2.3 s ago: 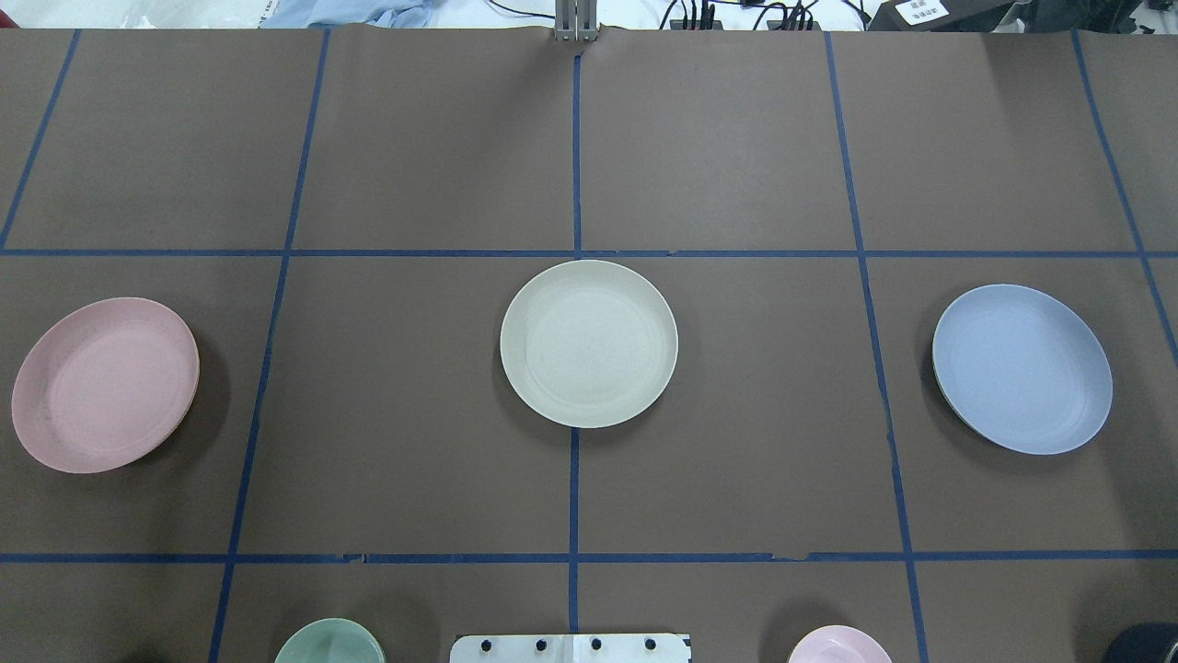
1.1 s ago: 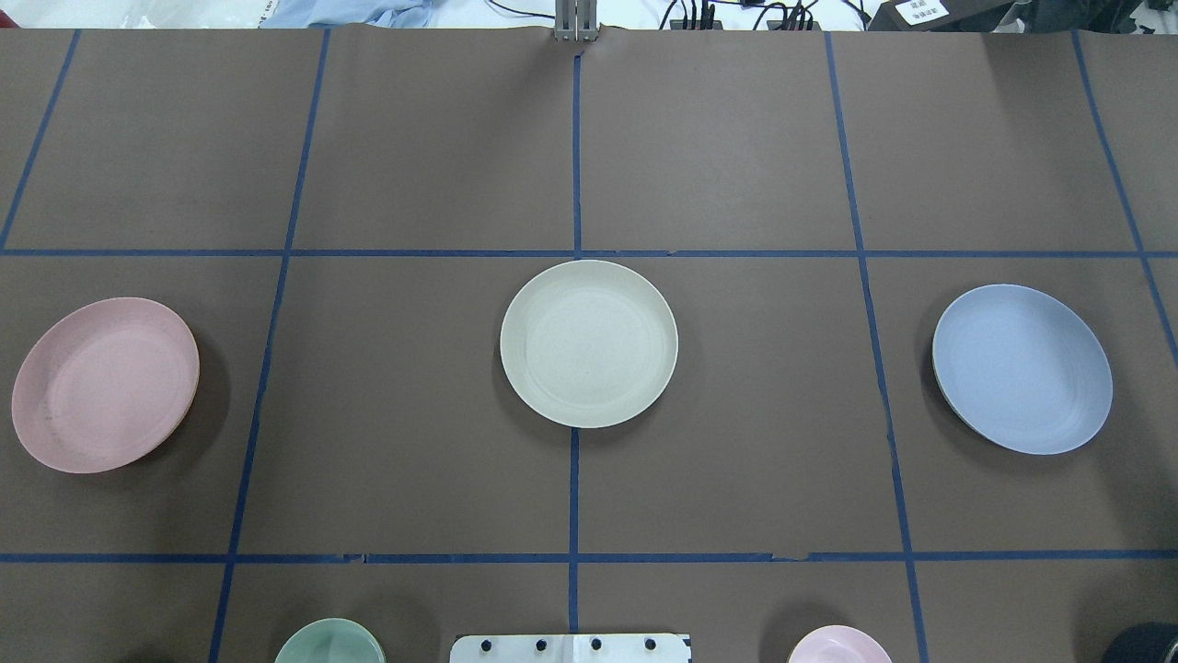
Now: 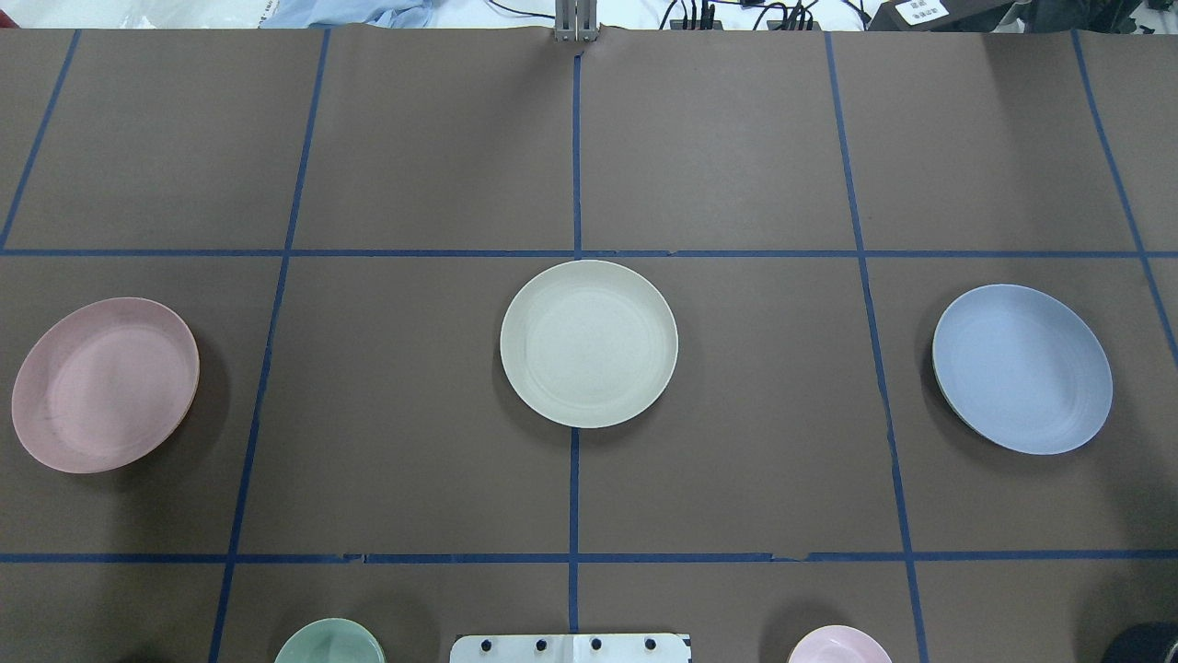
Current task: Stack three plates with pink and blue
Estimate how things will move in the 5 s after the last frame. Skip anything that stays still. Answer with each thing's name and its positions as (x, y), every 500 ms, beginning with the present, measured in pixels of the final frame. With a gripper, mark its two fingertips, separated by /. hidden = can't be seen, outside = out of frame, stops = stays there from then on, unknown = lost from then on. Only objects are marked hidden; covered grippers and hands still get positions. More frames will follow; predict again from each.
pink plate: (105, 385) (105, 385) (105, 385) (118, 391) (144, 395) (191, 371) (319, 324) (442, 306) (518, 313) (595, 320) (594, 332)
robot's left gripper: outside outside/(33, 337) (21, 339)/(68, 363) (52, 348)/(74, 360) (85, 354)/(86, 355) (122, 321)/(123, 322) (225, 258)/(226, 259) (401, 288)/(403, 288) (499, 318)/(502, 318) stops

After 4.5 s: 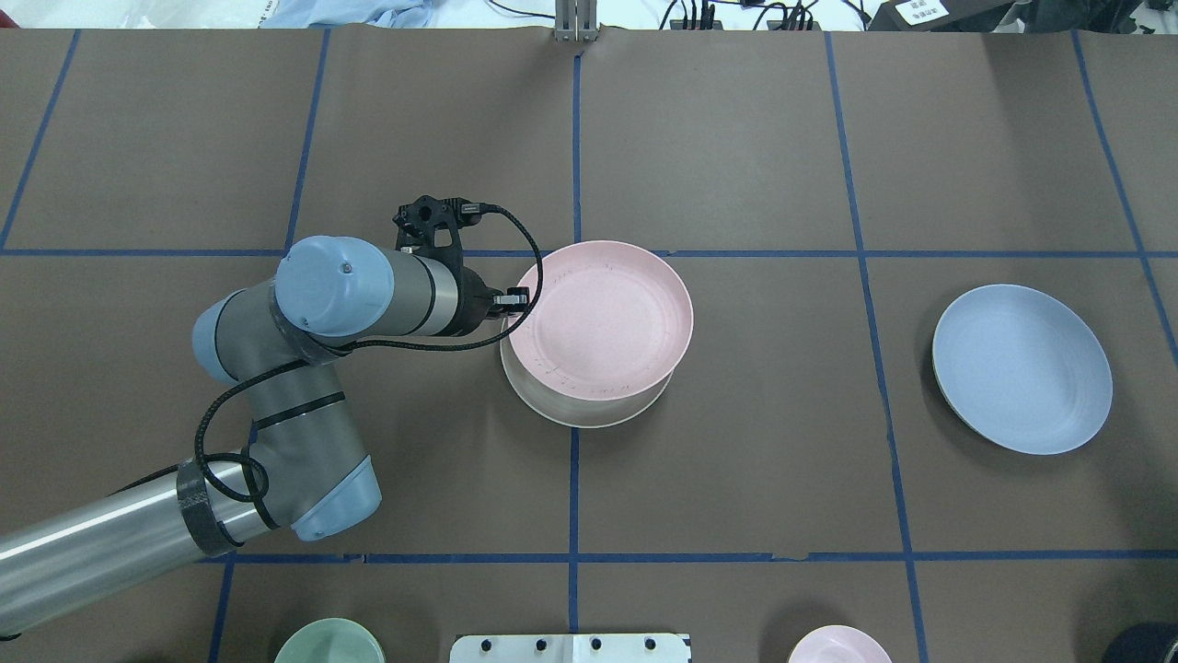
blue plate: (1022, 368) (1022, 368) (1022, 368) (1022, 368) (1022, 368) (1022, 368) (1020, 369) (996, 376) (910, 318) (748, 279) (650, 296)
robot's left gripper: (511, 309)/(513, 309) (506, 314)/(509, 313) (484, 315)/(511, 316) (395, 290)/(453, 307) (290, 256)/(344, 285) (273, 249)/(327, 280) stops
robot's right gripper: outside outside outside outside (1141, 324)/outside (1097, 363)/(1149, 363) (1092, 379)/(1117, 378) (1084, 373)/(1088, 372) (1003, 318)/(1006, 318) (836, 273)/(839, 274) (709, 309)/(712, 310)

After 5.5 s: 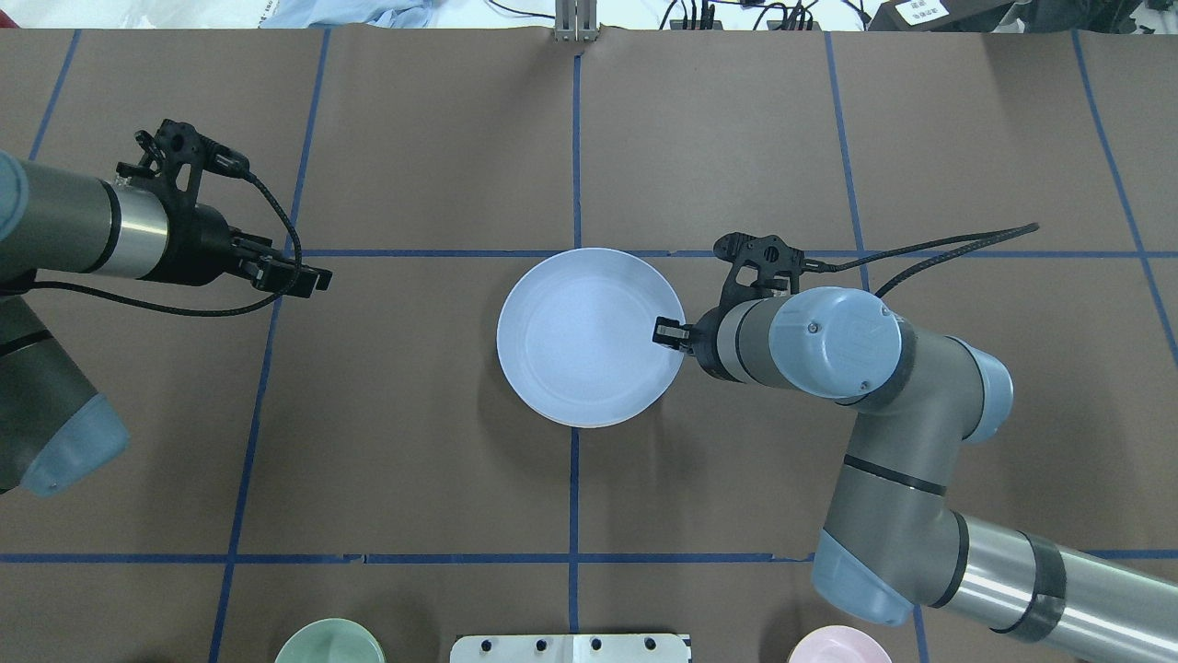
robot's left gripper: (273, 250)/(327, 280) (273, 251)/(327, 281) (260, 250)/(314, 280) (106, 190)/(161, 233) outside outside outside outside outside stops
robot's right gripper: (675, 343)/(679, 343) (638, 320)/(675, 330) (682, 270)/(754, 287) (839, 208)/(917, 207) (1063, 187)/(1139, 168) outside outside outside stops

